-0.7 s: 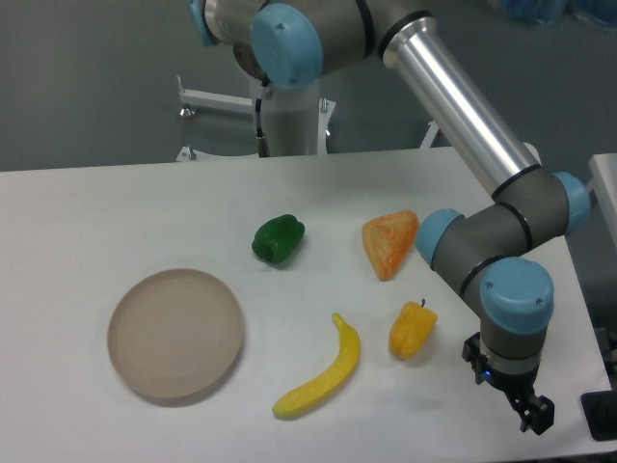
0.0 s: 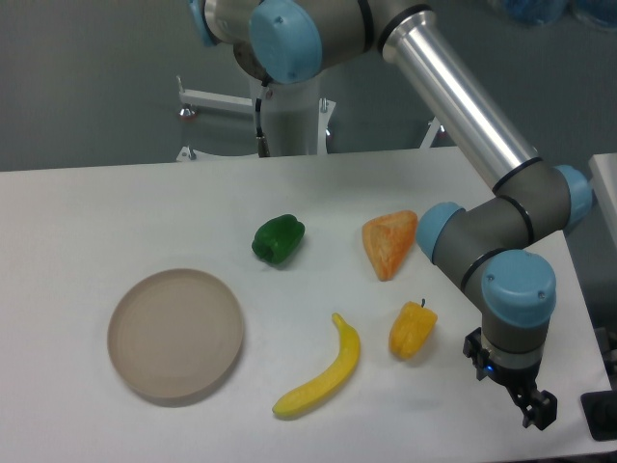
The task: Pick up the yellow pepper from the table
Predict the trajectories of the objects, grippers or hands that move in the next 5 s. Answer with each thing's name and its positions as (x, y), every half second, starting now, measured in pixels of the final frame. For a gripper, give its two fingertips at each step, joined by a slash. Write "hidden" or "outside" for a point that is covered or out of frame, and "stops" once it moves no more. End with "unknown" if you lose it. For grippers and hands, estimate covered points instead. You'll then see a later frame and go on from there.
yellow pepper: (413, 330) (413, 330) (413, 330) (413, 330) (413, 330) (413, 330) (413, 330) (415, 328) (424, 320) (433, 312) (441, 302)
gripper: (530, 423)/(486, 378) (526, 392)/(481, 349) (512, 348)/(469, 308) (496, 341)/(448, 308) (463, 349)/(414, 321) (449, 328)/(401, 302) (446, 328)/(398, 302) (442, 329)/(396, 304) (436, 327)/(409, 313) (454, 317)/(428, 303) (469, 292)/(444, 275)

